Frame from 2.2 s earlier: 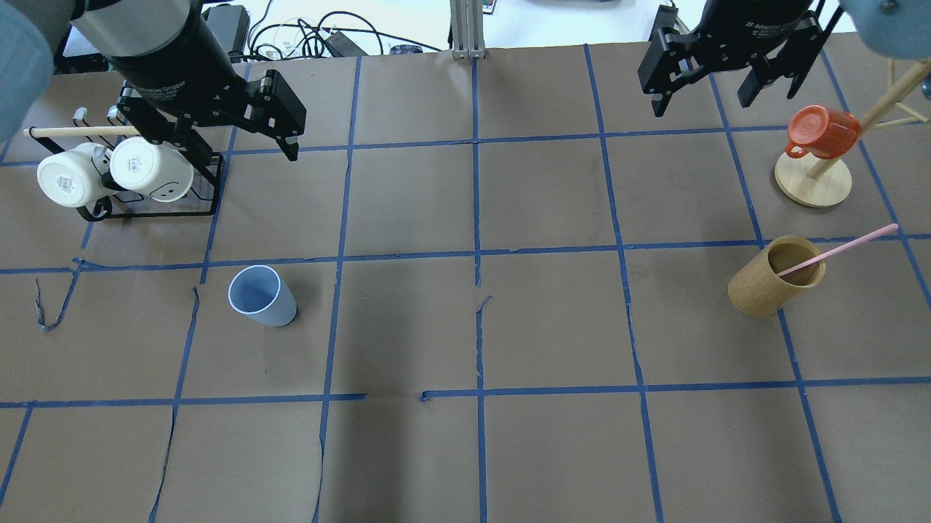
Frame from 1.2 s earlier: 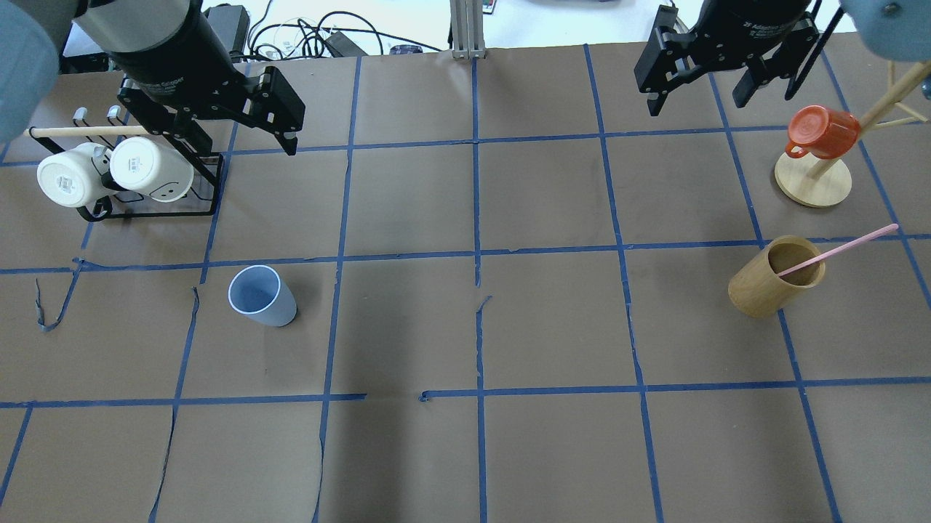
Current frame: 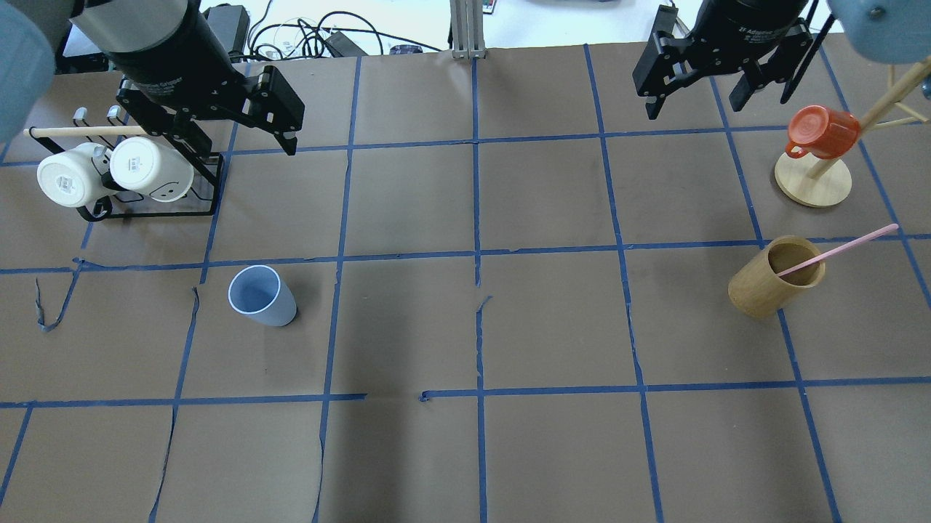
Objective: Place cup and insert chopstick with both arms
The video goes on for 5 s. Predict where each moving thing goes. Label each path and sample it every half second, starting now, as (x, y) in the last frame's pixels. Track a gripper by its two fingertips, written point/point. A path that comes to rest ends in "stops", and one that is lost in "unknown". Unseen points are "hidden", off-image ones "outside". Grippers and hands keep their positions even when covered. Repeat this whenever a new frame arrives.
light blue cup: (262, 296) (262, 296) (262, 296) (262, 296) (262, 296) (262, 296) (262, 296) (306, 287) (355, 276) (423, 277) (468, 274)
robot's left gripper: (212, 152)/(290, 148) (213, 152)/(291, 149) (209, 155)/(285, 151) (226, 191)/(295, 188) (242, 253)/(301, 252) (253, 276)/(305, 277) (263, 291)/(303, 293) (281, 283)/(286, 283) (336, 248)/(339, 248) (448, 265)/(451, 264) (487, 261)/(490, 261)
robot's right gripper: (653, 113)/(731, 106) (651, 112)/(729, 105) (650, 111)/(728, 105) (650, 111)/(728, 104) (650, 111)/(728, 105) (651, 112)/(729, 105) (651, 113)/(729, 107) (706, 111)/(783, 103) (809, 151)/(875, 126) (874, 206)/(920, 173) (868, 244)/(907, 210)

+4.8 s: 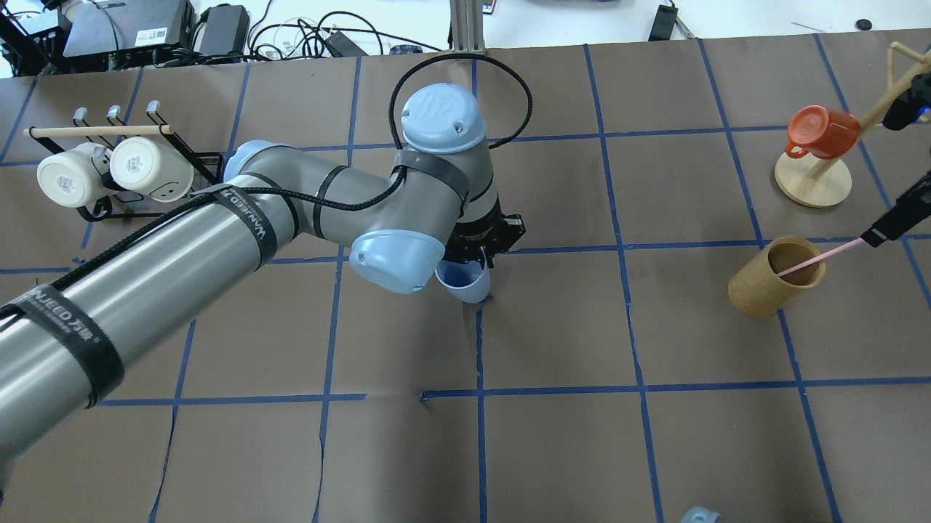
pink chopstick: (825, 256) (825, 256) (826, 258) (828, 259) (837, 253) (841, 234) (837, 185) (764, 156) (604, 181) (505, 227) (488, 248)
robot's left gripper: (482, 261)/(485, 261) (486, 262)/(496, 259) (452, 223)/(501, 211) (375, 177)/(439, 169) (291, 204)/(367, 203) (246, 210)/(324, 210) (219, 187)/(297, 184) (214, 182)/(291, 179) stops
robot's right gripper: (872, 237)/(912, 203) (859, 253)/(897, 223) (858, 258)/(885, 240) (866, 255)/(873, 251) (870, 257)/(875, 254) (895, 240)/(901, 238) outside (803, 143)/(812, 141) (597, 180)/(607, 179) (498, 234)/(507, 235) (481, 255)/(489, 256)

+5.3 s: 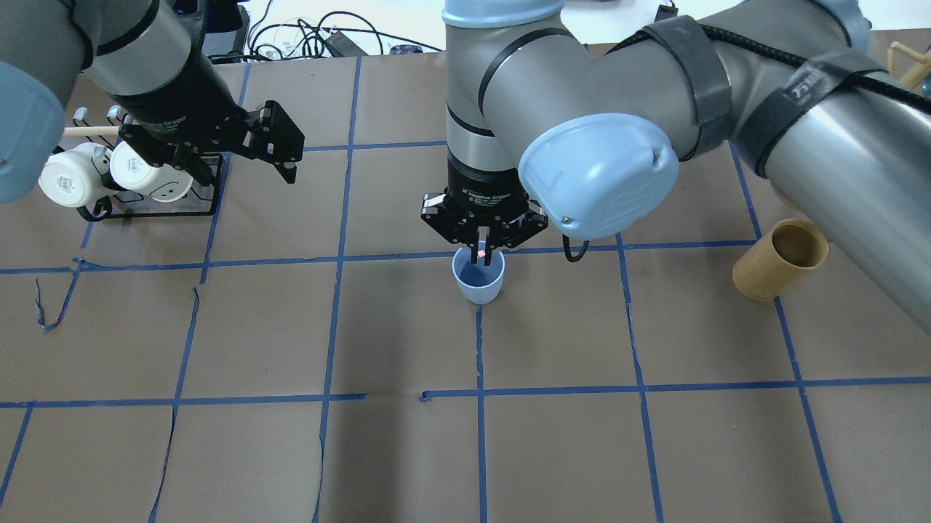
pink chopstick: (482, 257) (477, 258) (479, 266) (477, 285) stops
robot's right gripper: (477, 259)/(485, 260) (473, 257)/(481, 258) (470, 259)/(487, 260) (466, 203)/(529, 206) (569, 114)/(642, 110) (658, 106)/(734, 100) stops

